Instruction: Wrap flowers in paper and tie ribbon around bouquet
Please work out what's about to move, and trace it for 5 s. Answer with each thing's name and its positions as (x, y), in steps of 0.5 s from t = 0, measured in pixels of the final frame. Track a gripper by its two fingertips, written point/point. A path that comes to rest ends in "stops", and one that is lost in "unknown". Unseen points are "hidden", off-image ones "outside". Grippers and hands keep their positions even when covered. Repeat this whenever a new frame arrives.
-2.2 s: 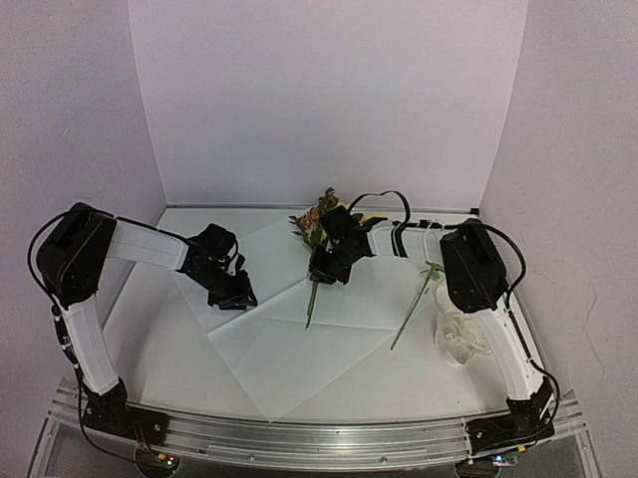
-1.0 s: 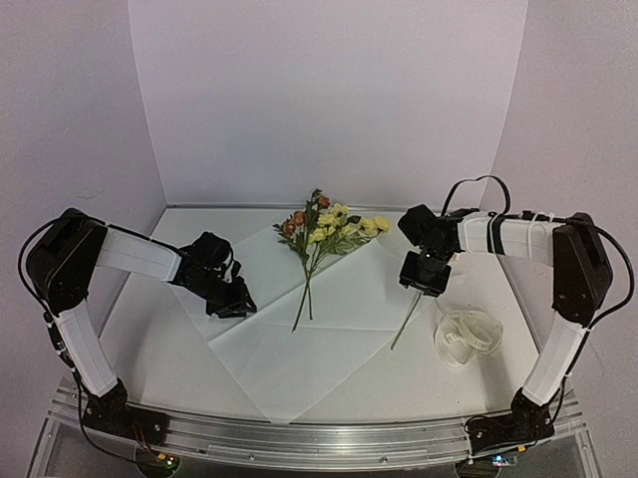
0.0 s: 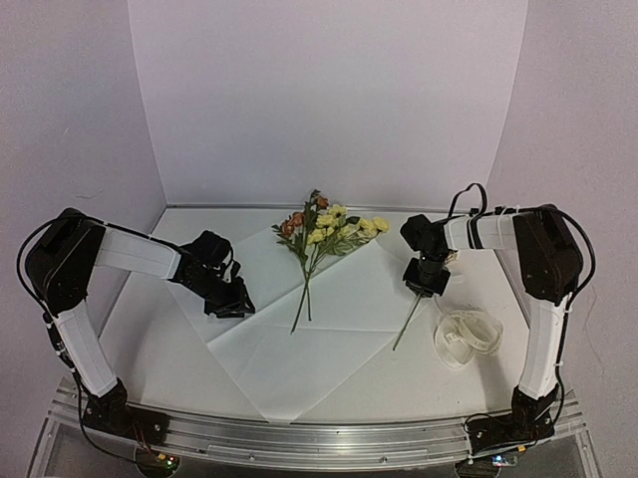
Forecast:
pale pink flower stem: (427, 281) (404, 266) (349, 248) (317, 239) (312, 241) (313, 244) stops
robot's left gripper: (244, 314)/(254, 311) (244, 314)/(254, 311) (244, 314)/(254, 310) (246, 311)/(256, 308) (246, 313)/(255, 309) (246, 313)/(256, 309) (246, 304)/(258, 300) (203, 317)/(219, 307) (192, 351)/(208, 335) (201, 349)/(216, 335) (212, 339)/(217, 334)
robot's right gripper: (419, 293)/(422, 295) (404, 265)/(406, 266) (330, 243)/(331, 243) (317, 257)/(319, 257) (311, 261)/(312, 261) (304, 260)/(320, 265) (316, 248)/(350, 258) (340, 291)/(377, 298) (329, 305)/(366, 312) (333, 337)/(371, 346) (331, 352)/(367, 366)

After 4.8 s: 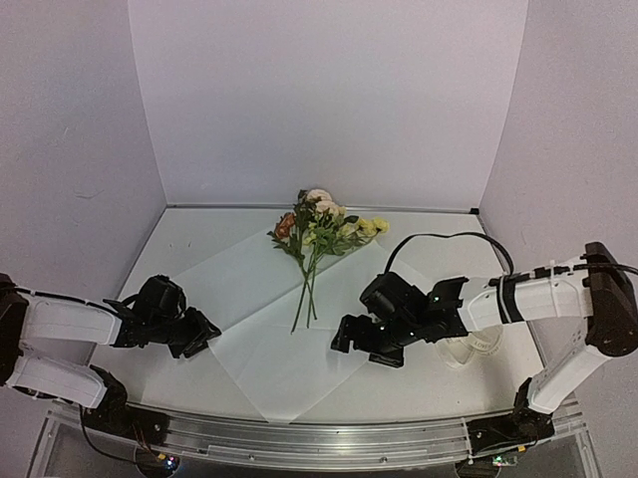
robot's left gripper: (209, 343)/(219, 332) (218, 335)/(218, 335) (223, 327)/(223, 327) (220, 324)/(220, 324) (221, 320)/(221, 320) (222, 312)/(222, 312) (219, 310)/(219, 310) (218, 316)/(218, 316) (221, 306)/(221, 306) stops
robot's right gripper: (333, 346)/(369, 358) (326, 362)/(360, 379) (327, 369)/(360, 390) (327, 367)/(357, 391) (323, 366)/(352, 390) (319, 365)/(345, 391) (312, 371)/(332, 400) (311, 368)/(330, 396) (280, 336)/(323, 349) (250, 414)/(286, 380) (256, 419)/(285, 383)

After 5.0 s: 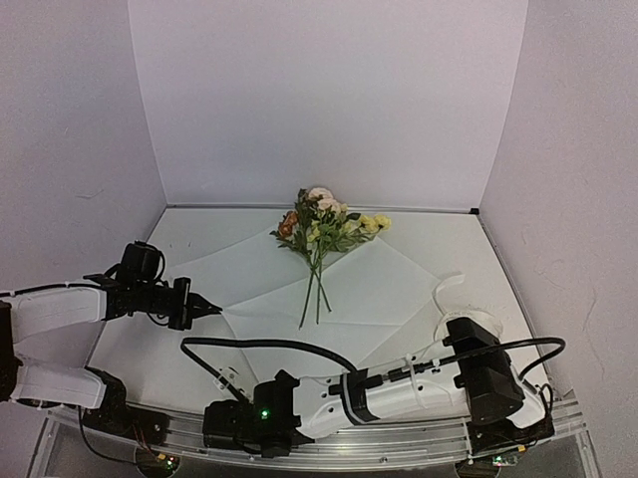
orange flower stem: (301, 239) (299, 240) (298, 243) (294, 248) stops
robot's left gripper: (220, 310)/(220, 310) (218, 311)/(218, 311) (203, 340)/(210, 316) (174, 304)/(190, 285) (191, 294)/(207, 283) (223, 293)/(236, 297) (241, 301)/(250, 314) (255, 313)/(262, 328) (262, 312)/(266, 320) (265, 317)/(265, 317) (261, 296)/(261, 296)
robot's right gripper: (257, 419)/(286, 383) (277, 396)/(290, 378) (286, 384)/(286, 384) (282, 383)/(282, 383) (281, 326)/(281, 326) (283, 325)/(283, 325) (287, 320)/(287, 320) (284, 319)/(284, 319) (282, 321)/(284, 317) (285, 319)/(311, 288) (320, 308)/(351, 290)

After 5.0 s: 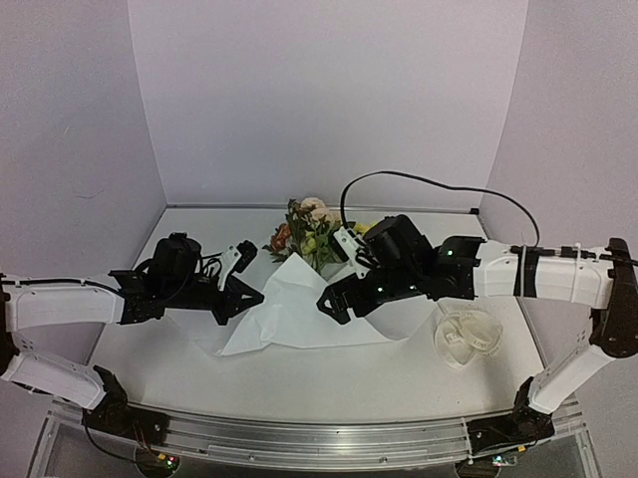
white wrapping paper: (295, 298) (294, 296) (294, 296) (294, 296) (294, 293) (296, 288) (299, 284) (300, 284) (302, 286) (302, 288) (300, 292)
cream printed ribbon: (466, 330) (466, 330) (466, 330) (466, 330) (466, 330) (466, 330) (466, 330) (466, 330) (466, 330) (467, 330) (481, 335)
robot's left gripper: (262, 297)/(262, 297) (257, 292)/(257, 292) (243, 275)/(256, 284) (253, 246)/(258, 243) (269, 311)/(272, 309) (258, 326)/(261, 325) (230, 260)/(242, 258) (262, 277)/(267, 276) (273, 307)/(276, 306) (268, 309)/(271, 308) (262, 311)/(265, 309)
robot's right gripper: (318, 306)/(351, 288) (318, 306)/(338, 298) (316, 297)/(316, 297) (311, 312)/(311, 312) (319, 300)/(319, 300) (317, 283)/(317, 283) (323, 283)/(323, 283) (316, 275)/(340, 275) (346, 291)/(384, 291) (402, 319)/(434, 325) (436, 323)/(460, 335)

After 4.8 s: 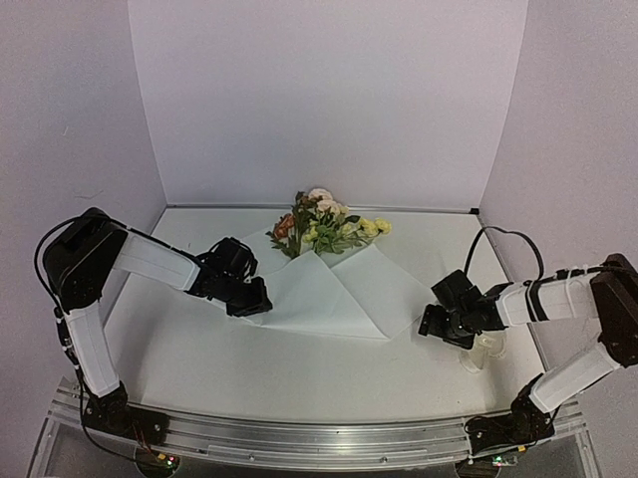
white wrapping paper: (302, 288) (296, 300) (293, 305) stops
orange flower stem: (296, 243) (284, 252) (280, 258) stops
yellow flower stem: (337, 246) (330, 255) stops
pale pink flower stem: (319, 243) (310, 252) stops
robot's left gripper: (267, 308)/(270, 307) (255, 320)/(257, 319) (255, 327)/(259, 324) (236, 333)/(241, 329) (216, 340)/(219, 338) (216, 342)/(219, 340) (214, 341)/(217, 339) (206, 341)/(210, 339) (194, 344)/(197, 341) (189, 337)/(191, 336) (265, 308)/(267, 308)
robot's right gripper: (423, 325)/(452, 335) (441, 325)/(465, 338) (383, 317)/(410, 322) (323, 339)/(345, 339) (315, 342)/(336, 341) (316, 343)/(341, 340) (320, 351)/(338, 348) (326, 353)/(342, 349) (332, 355)/(348, 351) (341, 354)/(357, 352) (358, 339)/(377, 341)

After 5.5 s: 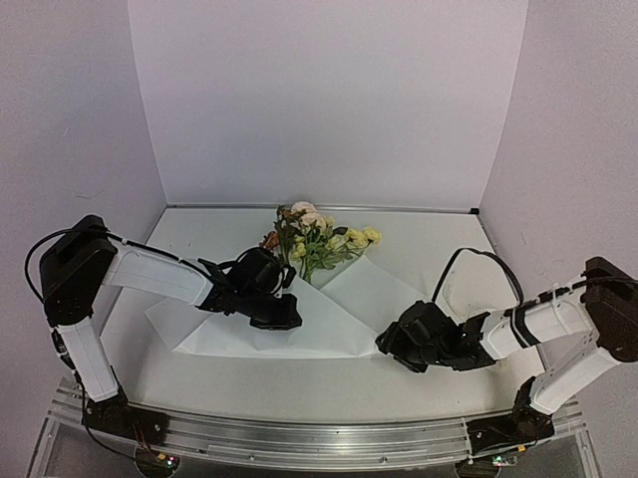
robot's left gripper: (299, 323)/(301, 323) (302, 326)/(303, 326) (303, 329)/(305, 329) (311, 327)/(313, 327) (326, 328)/(328, 328) (327, 321)/(332, 321) (346, 340)/(347, 340) (348, 353)/(349, 353) (322, 329)/(325, 329) (275, 354)/(275, 354) (273, 355)/(273, 355)
robot's right gripper: (378, 341)/(396, 353) (381, 338)/(391, 349) (379, 341)/(389, 350) (395, 346)/(396, 346) (397, 335)/(397, 335) (399, 328)/(399, 328) (403, 325)/(403, 325) (397, 320)/(397, 320) (389, 320)/(389, 320) (380, 313)/(380, 313) (354, 312)/(354, 312)

